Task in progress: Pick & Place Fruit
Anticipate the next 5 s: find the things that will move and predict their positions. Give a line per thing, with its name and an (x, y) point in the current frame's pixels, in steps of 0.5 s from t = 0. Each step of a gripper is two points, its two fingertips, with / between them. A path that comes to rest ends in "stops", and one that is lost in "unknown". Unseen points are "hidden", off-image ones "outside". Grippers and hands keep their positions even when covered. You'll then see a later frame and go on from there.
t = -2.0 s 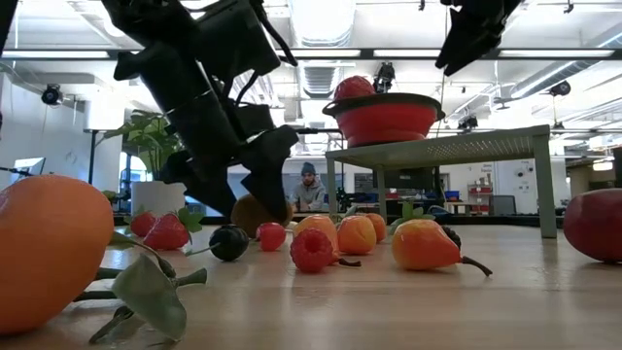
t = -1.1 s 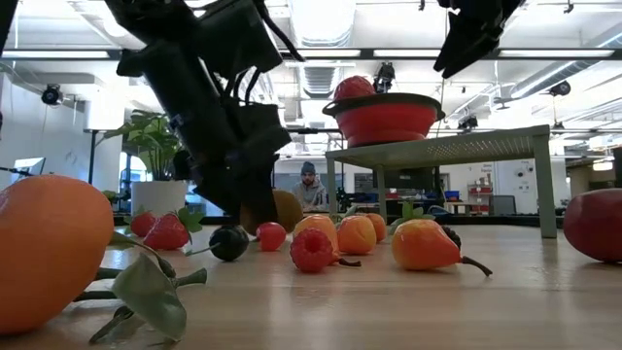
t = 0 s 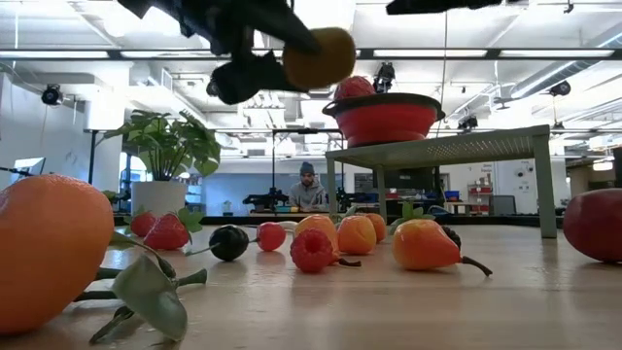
brown kiwi: (319, 58) (328, 32) (335, 17) (337, 16) (337, 15) (347, 23) (362, 34) hidden hidden hidden hidden
robot's left gripper: (306, 87)/(314, 49) (318, 66)/(321, 23) (328, 49)/(327, 11) (330, 46)/(328, 7) (330, 46)/(328, 7) (315, 71)/(309, 25) (314, 70)/(303, 17) stops
robot's right gripper: (409, 7)/(387, 12) (378, 2)/(359, 14) (351, 10)/(334, 19) (342, 1)/(330, 10) (340, 4)/(332, 10) (341, 6)/(333, 12) (382, 23)/(390, 16) (407, 33)/(417, 33) (409, 87)/(420, 84) (406, 106)/(418, 101) (405, 108)/(418, 102)

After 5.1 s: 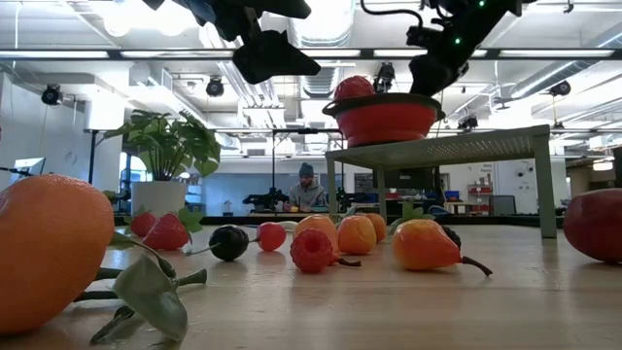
robot's left gripper: (314, 69)/(305, 15) (314, 69)/(305, 15) (314, 69)/(305, 15) (314, 69)/(305, 15) (314, 69)/(305, 15) (313, 71)/(301, 22) (308, 79)/(293, 34) (295, 93)/(278, 53) stops
robot's right gripper: (405, 107)/(418, 102) (408, 75)/(420, 72) (419, 47)/(424, 49) (429, 31)/(426, 48) outside/(447, 4) (577, 25)/(521, 82) (594, 61)/(532, 117) (620, 95)/(547, 145) outside/(557, 217) (560, 187)/(495, 186) (438, 192)/(417, 184)

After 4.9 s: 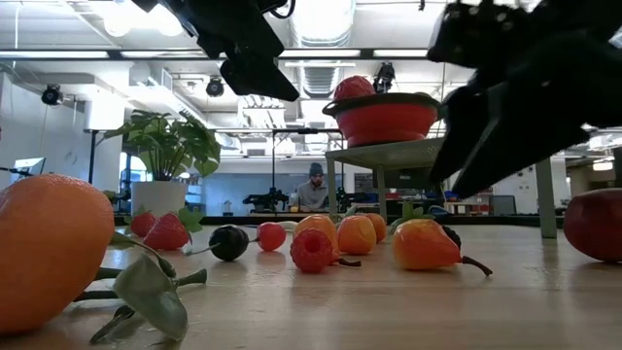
red strawberry with leaves: (413, 229) (413, 229) (413, 229) (413, 229) (421, 200) (417, 59) (401, 40) (407, 74) hidden hidden hidden
robot's left gripper: (293, 96)/(279, 53) (292, 97)/(278, 53) (292, 97)/(278, 53) (292, 97)/(279, 53) (292, 97)/(279, 53) (293, 96)/(279, 53) (293, 96)/(279, 53) (293, 95)/(278, 53) (293, 96)/(278, 54) (293, 96)/(278, 54) (284, 105)/(266, 67)
robot's right gripper: (454, 193)/(429, 182) (415, 204)/(402, 197) (410, 245)/(401, 230) (404, 251)/(398, 242) (413, 210)/(406, 207) (407, 32)/(402, 42) (389, 38)/(392, 43) (394, 81)/(399, 84) (388, 99)/(395, 102) (383, 82)/(392, 87) (393, 52)/(389, 65)

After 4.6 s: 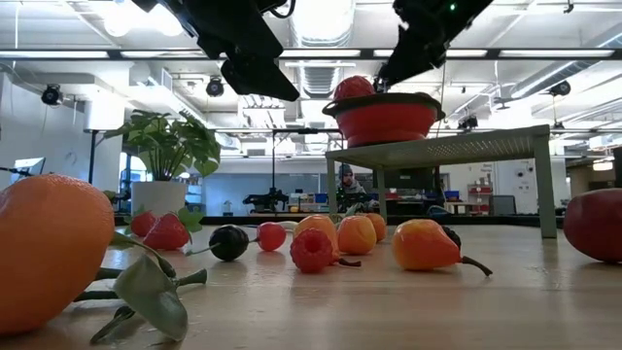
small orange fruit: (370, 228) (370, 228) (370, 228) (370, 228) (371, 228) (374, 228) (385, 208) hidden hidden hidden hidden
robot's left gripper: (293, 96)/(278, 54) (275, 110)/(255, 74) (262, 78)/(244, 39) (250, 54)/(232, 12) stops
robot's right gripper: (381, 77)/(389, 83) (395, 54)/(390, 67) (393, 152)/(385, 150) (396, 207)/(383, 199) (375, 207)/(364, 200) (374, 245)/(364, 234) (383, 215)/(378, 211) (382, 90)/(380, 91) (397, 64)/(399, 65) (405, 92)/(411, 92) (398, 84)/(403, 88)

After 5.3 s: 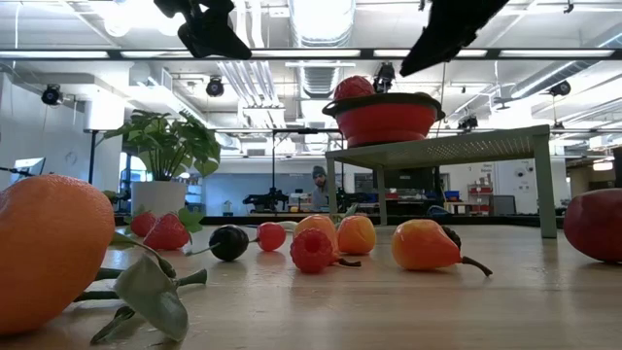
red strawberry with leaves: (354, 227) (354, 227) (354, 227) (354, 227) (354, 227) (354, 227) (353, 224) (353, 150) (362, 66) (385, 74) hidden
robot's right gripper: (403, 68)/(401, 75) (415, 40)/(406, 57) (402, 118)/(394, 127) (367, 178)/(361, 177) (359, 202)/(354, 197) (357, 238)/(351, 228) (350, 239)/(346, 232) (350, 163)/(347, 162) (358, 50)/(358, 54) (382, 78)/(387, 79) (395, 92)/(400, 92)

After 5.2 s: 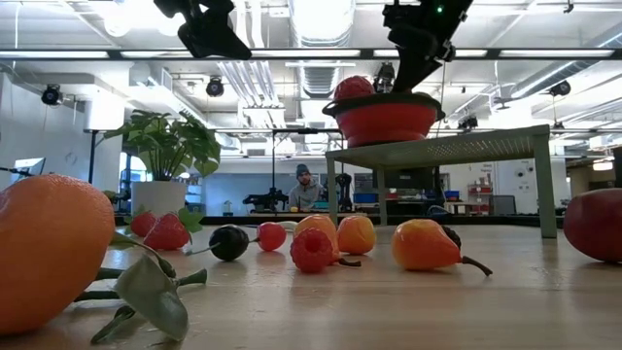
orange-red pear with stem: (428, 245) (428, 245) (428, 245) (428, 245) (428, 245) (428, 245) (429, 246) (429, 184) (417, 95) (403, 41) (404, 77)
robot's right gripper: (396, 94)/(401, 94) (395, 95)/(403, 95) (388, 77)/(396, 79) (386, 61)/(385, 69) (408, 110)/(385, 119) (424, 175)/(393, 179) (426, 276)/(399, 256) (423, 250)/(410, 243) (409, 47)/(404, 52) (393, 48)/(396, 51) (395, 93)/(399, 94)

